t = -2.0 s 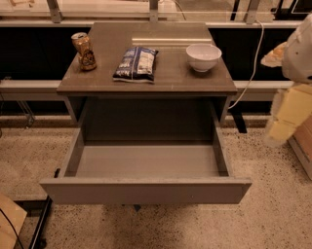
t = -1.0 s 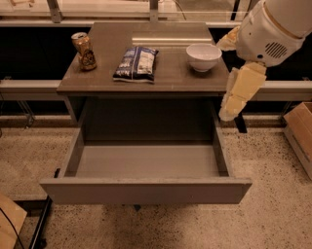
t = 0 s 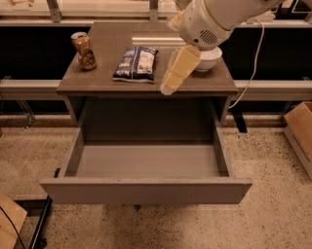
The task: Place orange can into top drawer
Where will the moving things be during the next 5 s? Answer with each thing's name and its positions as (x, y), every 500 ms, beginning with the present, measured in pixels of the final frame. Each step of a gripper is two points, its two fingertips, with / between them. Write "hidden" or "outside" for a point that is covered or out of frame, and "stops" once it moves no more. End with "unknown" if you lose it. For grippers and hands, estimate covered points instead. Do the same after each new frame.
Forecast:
robot gripper: (166, 91)/(169, 25) (144, 82)/(150, 18) (135, 83)/(144, 21) (122, 82)/(138, 28) (115, 79)/(134, 33) (107, 78)/(128, 32) (97, 76)/(121, 32) (86, 74)/(111, 33) (79, 73)/(104, 36) (74, 68)/(97, 36) (69, 64)/(91, 35)

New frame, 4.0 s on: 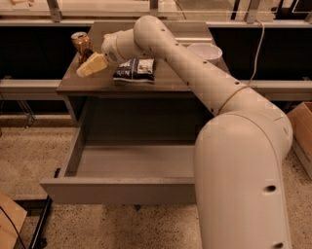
orange can: (84, 52) (84, 52) (84, 52) (82, 52) (80, 53) (92, 52) (107, 60) (124, 84) (136, 106) (133, 111) (131, 119)
robot gripper: (79, 73)/(104, 36) (74, 68)/(97, 36) (69, 64)/(91, 35) (68, 57)/(84, 36) (72, 53)/(81, 38) (84, 54)/(94, 39) (101, 65)/(109, 46) (119, 89)/(125, 68) (132, 111)/(137, 90) (130, 116)/(135, 96) (129, 124)/(134, 105)

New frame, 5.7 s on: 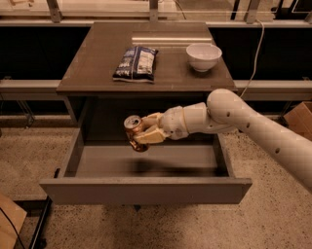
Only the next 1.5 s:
orange can: (137, 133) (140, 140) (141, 147) (145, 150)
robot gripper: (135, 139)/(140, 120) (137, 144)/(143, 127) (138, 150)/(144, 133) (140, 160)/(146, 128)

